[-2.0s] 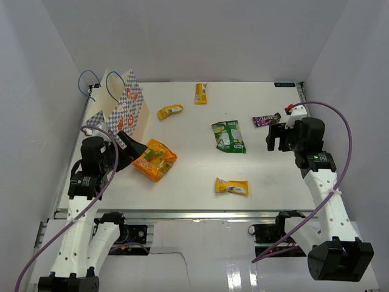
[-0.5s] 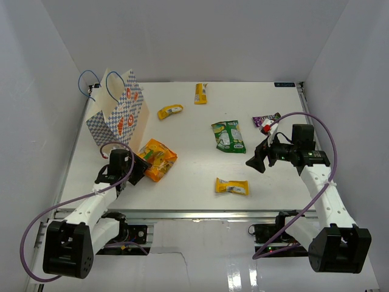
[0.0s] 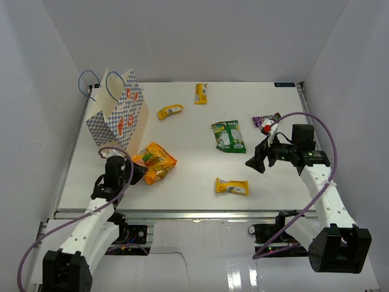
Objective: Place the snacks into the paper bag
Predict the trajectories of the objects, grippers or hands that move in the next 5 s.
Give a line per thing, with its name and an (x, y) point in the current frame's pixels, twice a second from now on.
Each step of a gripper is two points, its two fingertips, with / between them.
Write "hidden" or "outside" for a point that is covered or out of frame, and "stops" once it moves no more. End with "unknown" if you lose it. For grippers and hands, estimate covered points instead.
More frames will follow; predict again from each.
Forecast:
orange snack bag: (154, 162) (145, 130) (119, 66) (93, 40) (86, 53) (102, 77) (107, 91) (110, 100) hidden hidden hidden
robot's left gripper: (146, 169)/(146, 169) (141, 140)/(141, 140) (116, 70)/(116, 70) (92, 37)/(92, 37) (83, 60)/(83, 60) (94, 80)/(94, 80) (104, 94)/(104, 94) (97, 90)/(109, 89) (88, 81)/(109, 80) (115, 104)/(133, 105) (126, 132)/(141, 130)
robot's right gripper: (245, 162)/(255, 148) (244, 162)/(253, 148) (244, 162)/(253, 148) (244, 163)/(252, 148) (244, 164)/(252, 150) (243, 164)/(251, 150) (243, 164)/(251, 150) (243, 164)/(251, 150) (243, 172)/(249, 157) (235, 194)/(234, 175) (231, 193)/(231, 178)

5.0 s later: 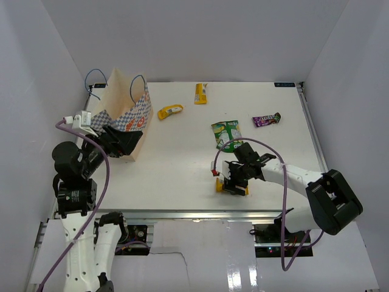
yellow snack bar: (232, 187) (226, 184) (184, 144) (126, 99) (103, 97) hidden hidden hidden hidden hidden hidden
robot's left gripper: (126, 132)/(141, 130) (120, 126)/(136, 123) (131, 135)/(142, 127) (86, 121)/(107, 119) (79, 127)/(102, 125) (85, 126)/(107, 124) (100, 119)/(119, 119) (126, 109)/(138, 101) (189, 95)/(208, 101) (176, 104)/(189, 115) (165, 103)/(178, 113)
robot's right gripper: (231, 193)/(231, 178) (224, 187)/(224, 184) (189, 148)/(190, 145) (122, 100)/(123, 97) (99, 95)/(101, 92) (101, 98)/(109, 83) (106, 106)/(113, 83) (208, 140)/(211, 119) (234, 163)/(242, 148) (239, 166)/(248, 152) (239, 166)/(248, 153)

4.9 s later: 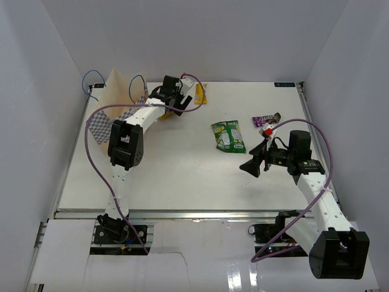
yellow snack bar: (170, 111) (171, 111) (177, 113) (160, 87) (117, 68) (125, 98) hidden hidden hidden hidden hidden
green snack bag: (229, 137) (229, 137) (229, 137) (229, 137) (229, 137) (229, 137) (229, 137) (229, 137) (228, 142) (225, 149) (217, 153)
robot's left gripper: (166, 99)/(179, 110) (166, 110)/(176, 116) (174, 116)/(178, 118) (173, 87)/(178, 89) (115, 70)/(120, 69) (110, 85)/(126, 81) (103, 76)/(124, 72) (137, 120)/(149, 114) (175, 138)/(187, 132) (194, 150)/(207, 140) (203, 149)/(215, 139)
robot's right gripper: (240, 166)/(249, 153) (240, 164)/(249, 152) (240, 163)/(249, 150) (240, 158)/(249, 145) (240, 156)/(249, 144) (241, 154)/(250, 144) (228, 141)/(244, 136) (219, 138)/(235, 133) (227, 136)/(228, 136) (225, 149)/(226, 148) (216, 152)/(217, 151)

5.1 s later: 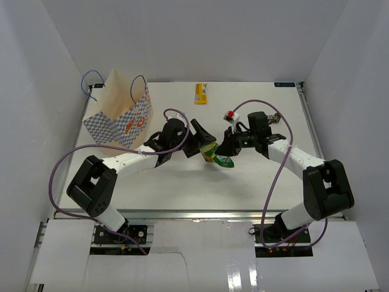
green snack bag: (216, 154) (215, 153) (201, 144) (151, 64) (106, 55) hidden hidden hidden hidden hidden hidden
purple candy packet: (266, 120) (266, 120) (266, 120) hidden (266, 120) hidden (266, 120) (266, 120) (261, 124) (248, 136) (234, 148)
robot's left gripper: (203, 149)/(215, 139) (206, 148)/(212, 143) (196, 140)/(200, 138) (144, 61)/(150, 60) (100, 54)/(105, 52) (106, 81)/(126, 77) (94, 63)/(119, 59) (105, 103)/(126, 103) (140, 116)/(152, 117) (201, 141)/(212, 144) (215, 145)/(227, 145)
robot's right gripper: (215, 152)/(216, 151) (213, 151)/(215, 149) (215, 150)/(217, 139) (235, 136)/(240, 123) (236, 145)/(241, 133) (241, 140)/(251, 132) (254, 116)/(269, 122) (264, 117)/(279, 125) (267, 119)/(272, 123) (251, 128)/(252, 128) (231, 148)/(231, 145)

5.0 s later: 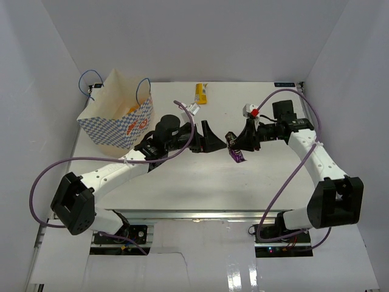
purple candy packet: (235, 147) (225, 155) (224, 156) (223, 157) (207, 150) (146, 86) (126, 96) hidden hidden hidden hidden
robot's left gripper: (214, 145)/(226, 145) (220, 146)/(229, 147) (214, 144)/(222, 144) (219, 144)/(220, 144) (207, 136)/(209, 136) (140, 71)/(143, 71) (104, 69)/(107, 68) (107, 84)/(126, 77) (97, 98)/(120, 100) (108, 112)/(128, 111) (113, 112)/(131, 110)
robot's right gripper: (232, 146)/(232, 144) (221, 153)/(221, 150) (219, 154)/(219, 150) (218, 154)/(218, 150) (219, 152)/(221, 135) (216, 147)/(223, 132) (217, 146)/(225, 131) (210, 119)/(225, 113) (201, 94)/(217, 93) (197, 92)/(211, 93) (201, 95)/(203, 95)

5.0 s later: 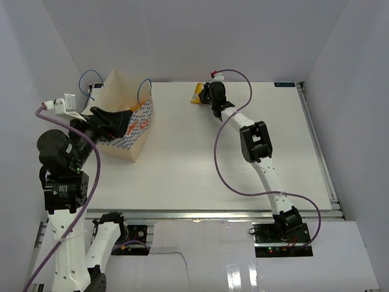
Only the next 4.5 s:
yellow snack bar: (199, 94) (203, 104) (213, 131) (217, 141) (214, 142) (187, 118) (139, 74) (117, 71) (129, 111) (123, 115)
robot's left gripper: (113, 112)/(131, 109) (126, 113)/(139, 110) (188, 131)/(202, 128) (200, 131)/(213, 127) (207, 131)/(213, 129) (205, 132)/(207, 131) (141, 75)/(144, 74) (115, 66)/(119, 65) (113, 75)/(135, 72) (138, 126)/(154, 135)
robot's right gripper: (201, 95)/(202, 95) (204, 105)/(205, 105) (217, 132)/(217, 131) (220, 141)/(220, 140) (215, 141)/(215, 140) (213, 147)/(214, 137) (223, 146)/(227, 131) (227, 150)/(233, 135) (239, 144)/(252, 132) (256, 134)/(275, 126)

